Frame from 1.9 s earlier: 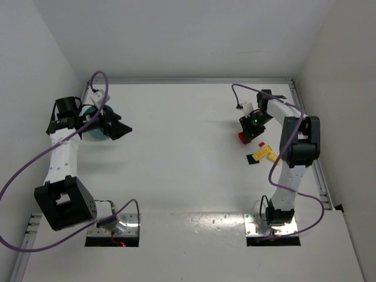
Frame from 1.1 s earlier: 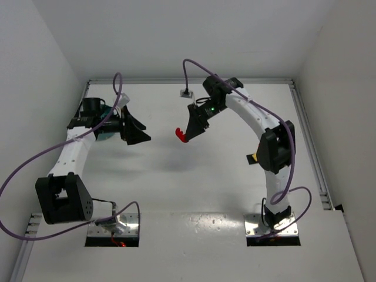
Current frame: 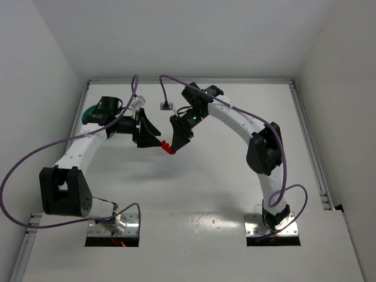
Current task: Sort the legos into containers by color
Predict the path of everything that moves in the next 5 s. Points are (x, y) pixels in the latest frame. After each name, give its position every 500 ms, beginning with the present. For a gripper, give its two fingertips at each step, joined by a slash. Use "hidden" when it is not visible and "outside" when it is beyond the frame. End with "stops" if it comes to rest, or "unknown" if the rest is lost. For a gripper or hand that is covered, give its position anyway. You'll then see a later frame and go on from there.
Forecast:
large red lego piece: (167, 147) (167, 147) (166, 147) (159, 140) (125, 104) (108, 90) (102, 90) (103, 100) (103, 105) (105, 108) (107, 112)
robot's left gripper: (161, 134)/(163, 144) (163, 136)/(164, 144) (164, 140)/(164, 143) (156, 136)/(157, 139) (119, 99)/(124, 101) (101, 85)/(107, 87) (98, 84)/(103, 87) (99, 94)/(105, 97) (99, 98)/(105, 101) (97, 97)/(108, 103) (103, 91)/(115, 97)
robot's right gripper: (172, 151)/(172, 149) (171, 151)/(171, 149) (171, 150)/(171, 148) (178, 143)/(181, 134) (198, 136)/(206, 128) (199, 137)/(207, 129) (199, 137)/(207, 130) (199, 138)/(206, 131) (198, 140)/(206, 132) (198, 140)/(206, 132) (216, 135)/(226, 129)

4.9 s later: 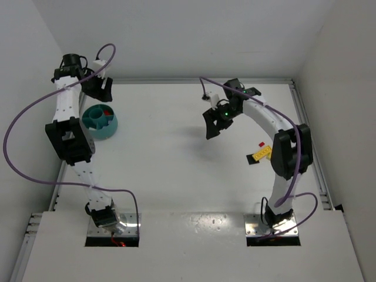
small red lego: (261, 144) (261, 144) hidden hidden hidden hidden (263, 143) (263, 144) (241, 133) (205, 126) (186, 123)
long yellow lego plate: (262, 153) (262, 153) (265, 157) (267, 160) stops
robot's left gripper: (101, 94)/(112, 100) (136, 101)/(146, 111) (138, 106)/(149, 115) (138, 106)/(149, 115) (138, 106)/(149, 115) (137, 105)/(148, 115) (137, 105)/(148, 115) (137, 105)/(148, 115) (137, 109)/(146, 118) (157, 123)/(164, 134) (169, 118)/(175, 126)
robot's right gripper: (207, 138)/(216, 130) (257, 143)/(268, 138) (258, 144)/(267, 139) (263, 155)/(274, 148) (264, 151)/(274, 145) (258, 150)/(269, 145) (257, 148)/(266, 144) (260, 146)/(264, 144) (245, 142)/(248, 141) (207, 123)/(208, 124) (184, 122)/(184, 124)

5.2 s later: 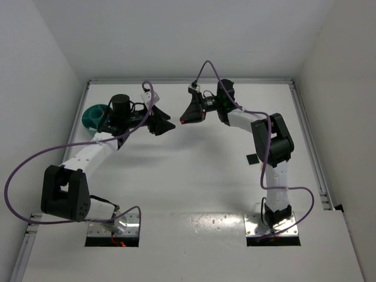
small red lego: (182, 122) (179, 123) (178, 124) (177, 124) (177, 124) (176, 124) (176, 124) (171, 125) (141, 105) hidden hidden
robot's left gripper: (171, 118)/(176, 126) (173, 121)/(177, 129) (174, 121)/(177, 129) (174, 118)/(178, 127) (176, 121)/(179, 127) (177, 122)/(178, 125) (177, 123)/(178, 125) (172, 127)/(173, 129) (138, 106)/(140, 107) (111, 97)/(114, 98) (108, 104)/(110, 104)
robot's right gripper: (180, 120)/(180, 122) (176, 121)/(176, 123) (175, 121)/(176, 124) (174, 123)/(174, 125) (174, 123)/(174, 125) (174, 122)/(174, 125) (174, 123)/(174, 127) (178, 118)/(178, 124) (193, 108)/(196, 112) (200, 116)/(207, 116) (201, 118)/(208, 117)

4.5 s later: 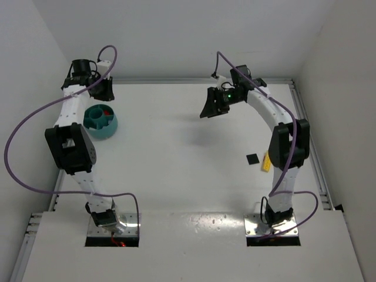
long yellow lego plate: (267, 160) (267, 160) (267, 160) (267, 160) (267, 160) (267, 160) (267, 160) (267, 161) (268, 161) (274, 157) (273, 147)
robot's left gripper: (111, 97)/(114, 98) (108, 104)/(110, 104) (103, 105)/(106, 106) (102, 106)/(105, 107) (101, 106)/(107, 108) (106, 99)/(112, 101) (116, 99)/(127, 104) (114, 97)/(126, 103) (114, 98)/(127, 105) stops
robot's right gripper: (200, 116)/(207, 116) (201, 118)/(208, 117) (201, 118)/(208, 117) (201, 118)/(208, 117) (201, 118)/(208, 117) (214, 128)/(223, 124) (262, 149)/(279, 141) (261, 160)/(279, 154) (261, 167)/(276, 162) (272, 164)/(276, 162) (273, 153)/(275, 153)

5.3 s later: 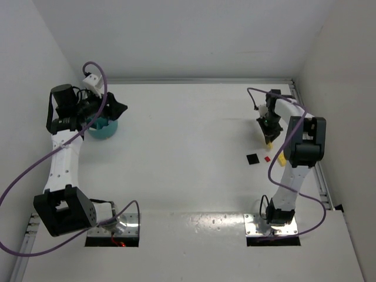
long yellow lego plate: (269, 140) (219, 126) (185, 137) (174, 147) (173, 147) (172, 147) (161, 139) (102, 100) (86, 107) (86, 107) (95, 113)
robot's left gripper: (114, 99)/(126, 106) (133, 118)/(137, 123) (154, 124)/(155, 133) (168, 131)/(167, 141) (169, 136)/(169, 139) (169, 136)/(169, 138) (158, 131)/(159, 132) (100, 92)/(102, 93) (83, 100)/(86, 100) (83, 100)/(85, 100) (82, 100)/(91, 101)
robot's right gripper: (267, 143)/(270, 142) (223, 131)/(224, 130) (188, 142)/(188, 142) (176, 153)/(176, 153) (174, 153)/(174, 152) (175, 152)/(176, 150) (180, 141)/(184, 135) (196, 132)/(205, 124) (197, 132)/(206, 125) (197, 133)/(207, 126) (212, 138)/(222, 132)

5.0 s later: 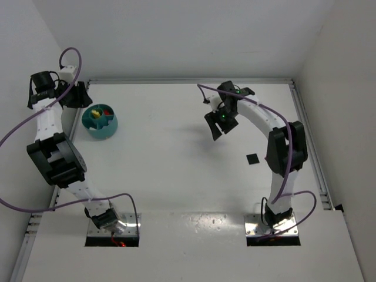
small red lego: (267, 159) (267, 159) (267, 159) (258, 156) (248, 154) (218, 145) (194, 139) (187, 143) (180, 145) stops
robot's left gripper: (83, 100)/(92, 101) (116, 93)/(129, 103) (131, 107)/(141, 117) (131, 107)/(141, 118) (129, 111)/(143, 121) (159, 126)/(165, 139) (173, 135)/(178, 149) (175, 137)/(179, 152) (178, 139)/(182, 153) (180, 144)/(182, 151) (180, 142)/(183, 151)
robot's right gripper: (215, 139)/(225, 133) (259, 151)/(267, 146) (267, 160)/(272, 157) (267, 161)/(272, 158) (254, 160)/(256, 159) (213, 142)/(214, 143) (192, 141)/(192, 142) (184, 146)/(184, 147) (180, 148)/(181, 149) stops

